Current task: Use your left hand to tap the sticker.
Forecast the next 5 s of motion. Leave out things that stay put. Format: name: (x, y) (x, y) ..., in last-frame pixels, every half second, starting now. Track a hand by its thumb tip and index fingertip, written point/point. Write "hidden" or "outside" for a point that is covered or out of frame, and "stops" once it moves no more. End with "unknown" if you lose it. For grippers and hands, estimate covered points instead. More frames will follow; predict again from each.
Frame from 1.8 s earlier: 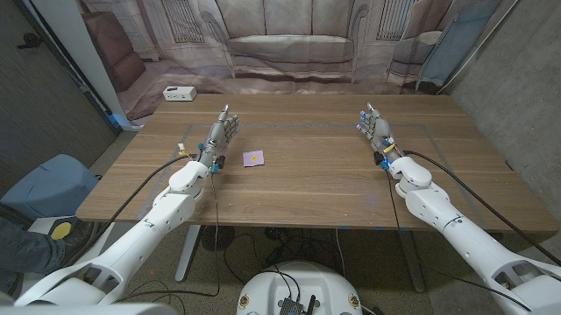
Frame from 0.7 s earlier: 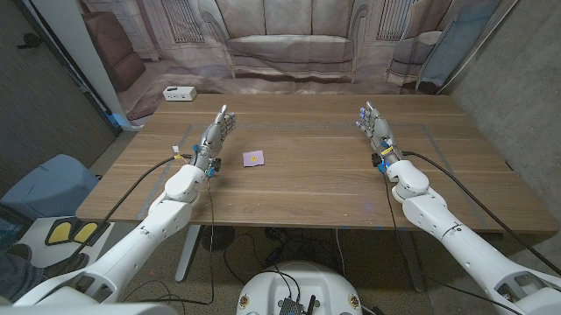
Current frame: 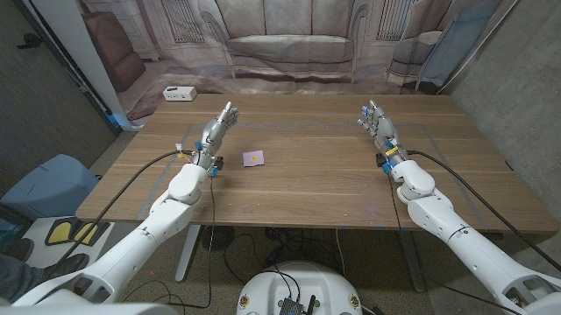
left robot hand: (230, 101)/(236, 108) (230, 101)/(234, 106) (232, 107)/(231, 108) (233, 112)/(230, 110) (238, 117)/(232, 112) (245, 123)/(234, 114) (252, 129)/(238, 118) (258, 132)/(242, 124) (262, 134)/(243, 128) (265, 136)/(245, 132) (268, 140)/(248, 138)

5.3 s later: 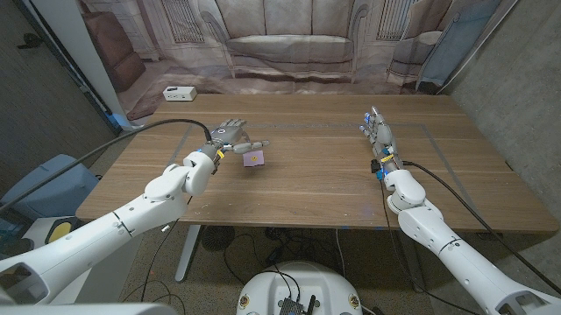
left robot hand: (269, 143)/(249, 142) (271, 146)/(250, 145) (273, 149)/(250, 148) (273, 152)/(251, 151) (274, 153)/(251, 153) stops

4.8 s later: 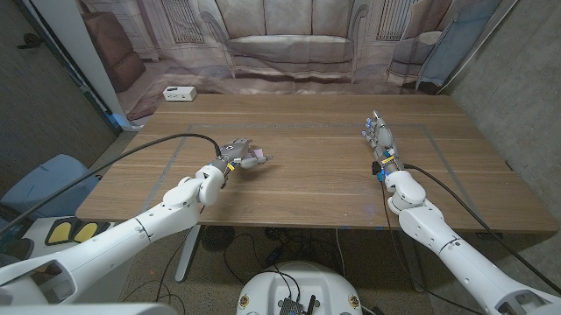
left robot hand: (273, 157)/(253, 157) (271, 157)/(253, 157) (270, 157)/(253, 157) (270, 155)/(254, 151) (270, 152)/(255, 145) (270, 149)/(256, 139) (269, 147)/(255, 134) (266, 142)/(252, 129) (266, 134)/(250, 125) (262, 128)/(250, 124) (259, 121)/(250, 120)

